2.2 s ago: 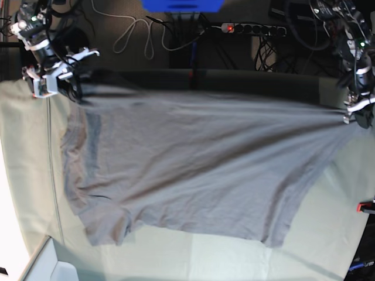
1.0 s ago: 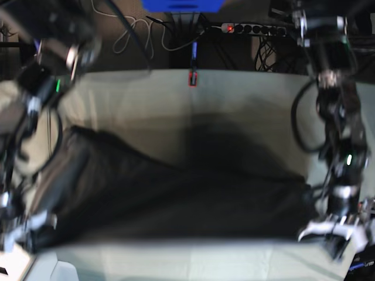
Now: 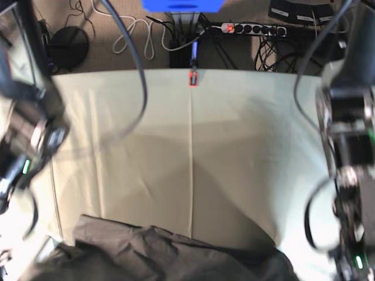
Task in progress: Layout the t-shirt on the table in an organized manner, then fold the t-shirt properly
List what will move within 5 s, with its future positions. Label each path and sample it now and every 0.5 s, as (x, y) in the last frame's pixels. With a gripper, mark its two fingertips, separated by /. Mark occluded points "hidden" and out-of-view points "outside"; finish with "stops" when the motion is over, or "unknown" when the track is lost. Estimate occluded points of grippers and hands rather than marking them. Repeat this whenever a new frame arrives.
grey t-shirt: (158, 258) (173, 214) (176, 196) (176, 185) (176, 177) stops
robot's left gripper: outside (328, 206)/(327, 206) (341, 142)/(340, 142) (332, 119)/(332, 120) (329, 141)/(329, 142) (324, 164)/(322, 166) (330, 154)/(318, 165) (318, 117)/(307, 128) (315, 124)/(305, 135) (310, 128)/(309, 128) (310, 127)/(309, 127)
robot's right gripper: outside (26, 192)/(25, 192) (16, 121)/(15, 121) (26, 107)/(25, 107) (36, 142)/(35, 142) (58, 175)/(57, 175) (76, 193)/(63, 194) (85, 176)/(73, 177) (88, 180)/(77, 180) (102, 171)/(101, 171) (72, 197)/(72, 197)

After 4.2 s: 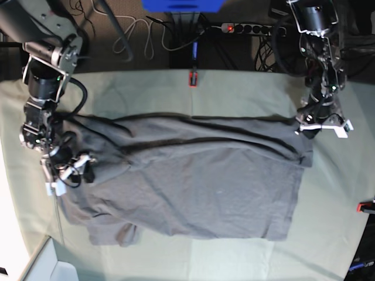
grey t-shirt: (179, 176) (179, 176) (179, 176) (179, 176) (179, 176) (179, 177) (179, 177) (178, 177) (178, 177) (170, 174) (169, 172)
robot's left gripper: (314, 125)/(307, 133) (310, 127)/(309, 127) (309, 127)/(309, 127) (310, 127)/(309, 127) (310, 127)/(309, 127) (310, 127)/(309, 127) (309, 129)/(309, 129) (309, 131)/(308, 131) (309, 132)/(308, 132) (320, 146)/(320, 146) (317, 134)/(317, 134)
robot's right gripper: (92, 179)/(81, 179) (97, 172)/(96, 172) (77, 197)/(75, 197) (100, 181)/(82, 183) (97, 173)/(94, 173) (87, 201)/(86, 202) (102, 201)/(87, 204) (65, 162)/(51, 163) (64, 148)/(62, 148) (41, 142)/(39, 142) (46, 135)/(37, 135)

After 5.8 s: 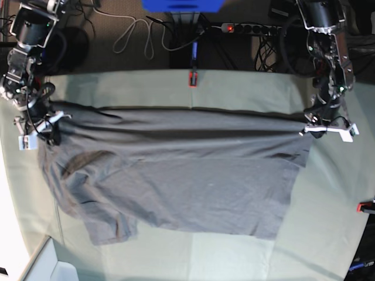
robot's left gripper: (317, 134)/(317, 134) (317, 134)/(317, 134) (317, 134)/(317, 135) (317, 134)/(317, 135) (318, 135)/(318, 135) (321, 132)/(320, 132) (320, 128)/(319, 129) (320, 129)/(319, 129) (320, 129)/(319, 130) (320, 130)/(320, 130) (323, 129)/(323, 130)
robot's right gripper: (60, 143)/(56, 144) (46, 144)/(36, 144) (53, 138)/(44, 137) (50, 141)/(47, 141) (41, 142)/(40, 142) (38, 129)/(37, 129) (47, 127)/(37, 127) (35, 115)/(20, 113) (49, 114)/(33, 113) (51, 112)/(36, 110) (46, 107)/(46, 107)

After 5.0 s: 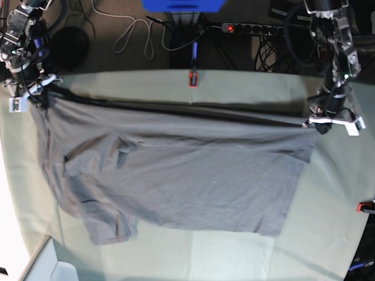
grey t-shirt: (167, 166) (171, 153) (173, 144) (174, 143) (174, 143) (174, 143) (174, 143) (174, 143) (174, 143) (175, 142) (176, 140)
robot's left gripper: (323, 129)/(323, 130) (344, 106)/(343, 107) (338, 91)/(336, 93) (350, 103)/(340, 112) (345, 167)/(337, 177) (326, 176)/(312, 188) (321, 168)/(305, 178) (312, 173)/(307, 175) (301, 184)/(300, 184) (313, 169)/(313, 170) (313, 173)/(312, 173)
robot's right gripper: (46, 107)/(46, 107) (42, 102)/(41, 102) (51, 88)/(50, 88) (35, 116)/(18, 117) (66, 187)/(51, 186) (63, 181)/(49, 178) (75, 174)/(61, 174) (71, 175)/(70, 175) (72, 174)/(70, 174) (69, 174)/(68, 174) (61, 168)/(60, 168)

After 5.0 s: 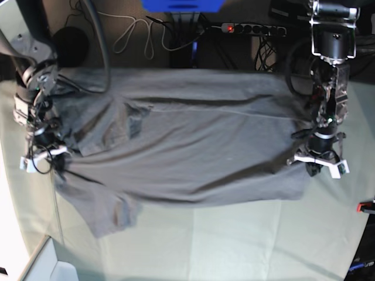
grey t-shirt: (176, 140) (175, 133) (176, 126) (176, 121) (175, 119) (175, 119) (175, 119) (175, 119) (176, 119) (178, 120) (180, 128)
robot's left gripper: (313, 173)/(312, 173) (320, 168)/(319, 168) (323, 148)/(323, 148) (326, 138)/(326, 138) (328, 137)/(315, 144) (320, 161)/(309, 170) (307, 163)/(295, 171) (305, 163)/(301, 166) (301, 162)/(301, 162) (301, 166)/(300, 166) (320, 189)/(320, 190)
robot's right gripper: (61, 168)/(60, 168) (46, 170)/(45, 170) (59, 145)/(57, 145) (51, 131)/(49, 131) (57, 126)/(41, 130) (54, 147)/(37, 149) (54, 149)/(37, 152) (66, 167)/(50, 169) (77, 158)/(62, 160) (81, 160)/(80, 161) (64, 188)/(63, 189)

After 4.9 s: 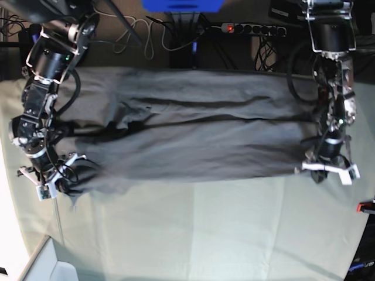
grey t-shirt: (180, 127) (183, 134) (182, 121) (180, 110) (177, 108) (177, 108) (177, 108) (177, 108) (177, 108) (173, 107) (169, 107)
robot's left gripper: (318, 179)/(318, 179) (336, 201)/(336, 201) (328, 171)/(327, 171) (334, 135)/(333, 136) (329, 120)/(328, 120) (326, 115)/(325, 115) (334, 106)/(317, 119) (328, 101)/(310, 116) (316, 106)/(307, 112) (306, 106)/(304, 107) (262, 123)/(260, 124)
robot's right gripper: (67, 188)/(65, 188) (60, 192)/(59, 192) (53, 150)/(52, 150) (50, 105)/(49, 105) (56, 90)/(55, 90) (69, 76)/(68, 76) (64, 75)/(47, 77) (66, 76)/(49, 78) (66, 76)/(49, 79) (66, 76)/(49, 79) (54, 86)/(37, 87)

